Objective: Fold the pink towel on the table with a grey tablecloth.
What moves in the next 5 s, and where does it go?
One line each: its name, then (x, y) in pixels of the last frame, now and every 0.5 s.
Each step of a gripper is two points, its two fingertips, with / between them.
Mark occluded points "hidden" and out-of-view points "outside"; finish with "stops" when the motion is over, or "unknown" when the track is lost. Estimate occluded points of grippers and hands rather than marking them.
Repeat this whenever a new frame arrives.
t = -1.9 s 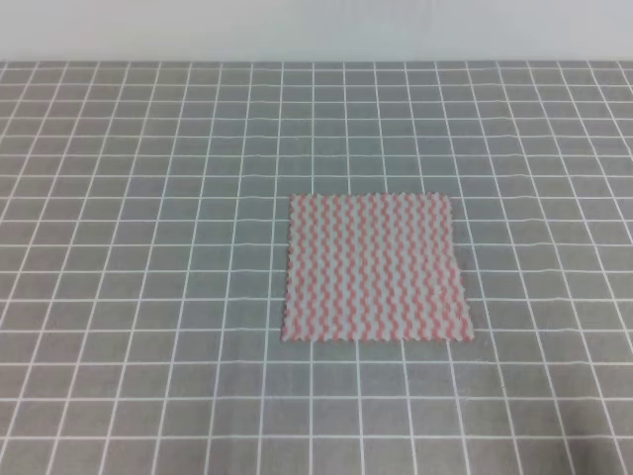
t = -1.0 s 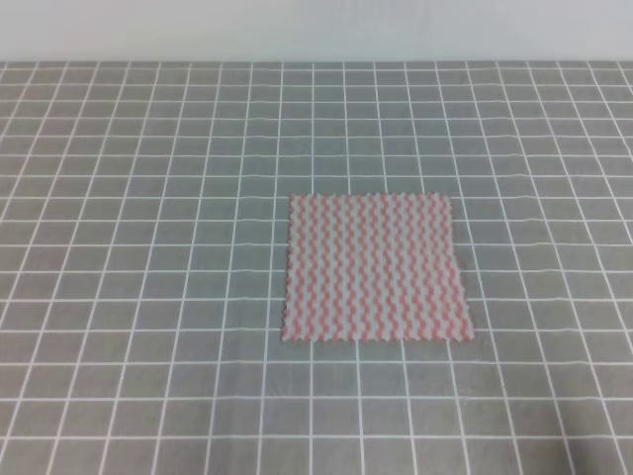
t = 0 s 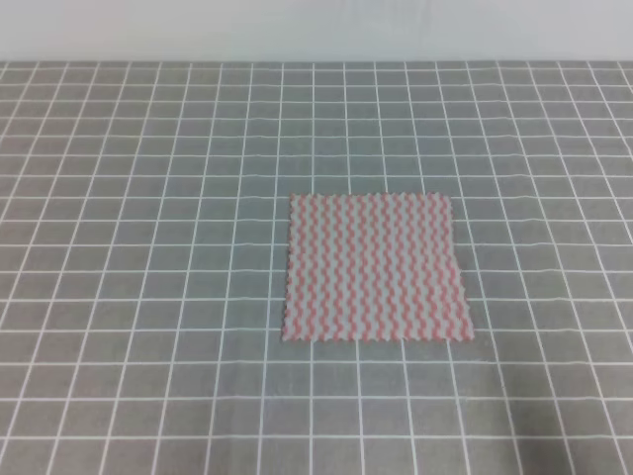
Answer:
pink and white zigzag towel: (374, 268) (374, 268) (374, 268) (374, 268) (374, 268) (374, 268) (374, 268) (374, 268) (373, 267) (368, 259) (363, 251)
left gripper: outside outside outside outside outside (176, 319)/(172, 293) (227, 291)/(219, 271) (271, 267)/(259, 252) (271, 277)/(262, 260) (271, 315)/(278, 293) (271, 353)/(293, 325)
right gripper: outside outside outside outside outside (534, 305)/(524, 288) (494, 317)/(481, 292) (458, 327)/(443, 295) (453, 316)/(435, 283) (447, 275)/(428, 244) (441, 234)/(422, 206)

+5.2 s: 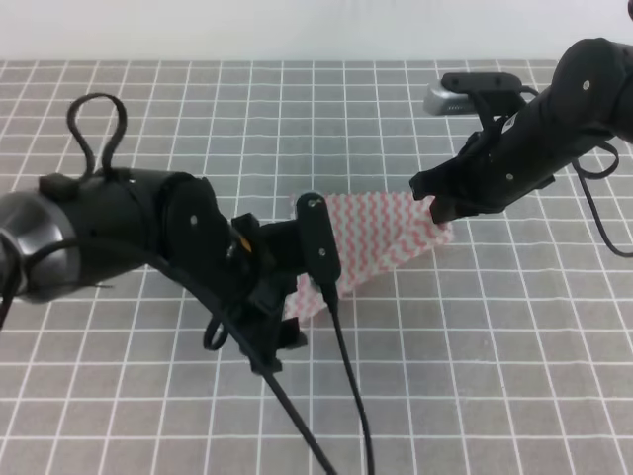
pink and white zigzag towel: (361, 247) (364, 243) (368, 239) (371, 236) (373, 236) (374, 235) (374, 232) (374, 230) (375, 225) stops
left gripper: (271, 368)/(300, 338) (286, 349)/(306, 312) (300, 330)/(312, 286) (315, 311)/(318, 259) (322, 294)/(323, 252) (323, 285)/(322, 247) (323, 275)/(322, 239) (322, 270)/(321, 235) (320, 263)/(319, 225) stops
right gripper: (438, 218)/(419, 190) (443, 217)/(422, 192) (447, 216)/(425, 193) (452, 215)/(428, 195) (455, 230)/(430, 211) (453, 233)/(426, 216) (449, 223)/(422, 210) (450, 224)/(424, 211) (456, 213)/(431, 200) (453, 208)/(426, 195) (452, 205)/(425, 192)

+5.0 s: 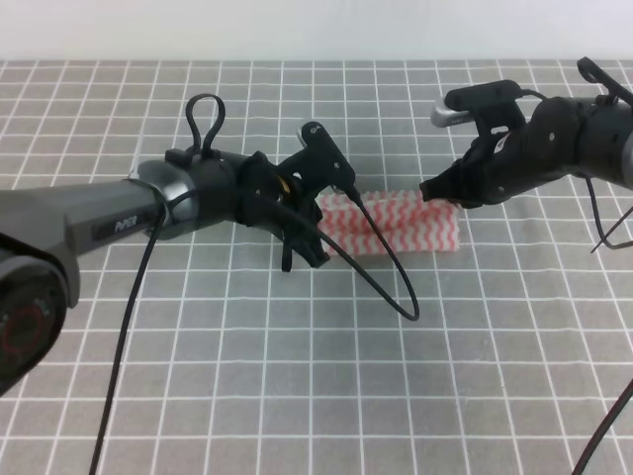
pink and white zigzag towel: (375, 223) (375, 223) (375, 223) (375, 223) (375, 223) (375, 224) (372, 224) (358, 224) (338, 225) (331, 226) (326, 226)
left gripper: (319, 263)/(318, 224) (315, 236)/(313, 195) (311, 208)/(308, 167) (320, 215)/(313, 177) (338, 255)/(327, 222) (338, 267)/(330, 237) (338, 269)/(330, 239) (332, 256)/(324, 227) (283, 179)/(278, 144) (267, 171)/(264, 136) (263, 184)/(261, 150)
right gripper: (452, 205)/(425, 192) (448, 200)/(425, 184) (444, 196)/(424, 177) (438, 208)/(420, 183) (430, 233)/(416, 199) (427, 236)/(416, 199) (428, 237)/(412, 197) (403, 219)/(393, 176) (348, 214)/(338, 176) (318, 219)/(310, 184) (296, 226)/(291, 192)

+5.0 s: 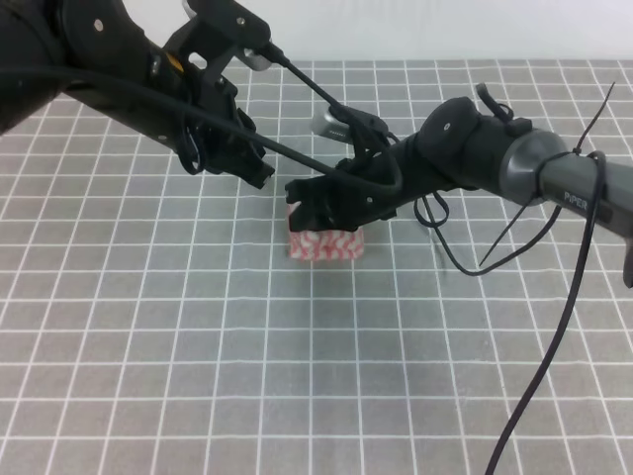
left gripper: (263, 184)/(261, 150) (263, 184)/(261, 150) (270, 188)/(267, 157) (290, 225)/(286, 197) (300, 262)/(294, 231) (270, 227)/(264, 192) (233, 200)/(229, 163) outside outside outside outside
right gripper: (296, 226)/(291, 192) (298, 231)/(299, 195) (328, 235)/(321, 202) (351, 226)/(341, 199) (362, 224)/(351, 199) (372, 163)/(364, 141) (388, 110)/(384, 89) outside outside outside outside

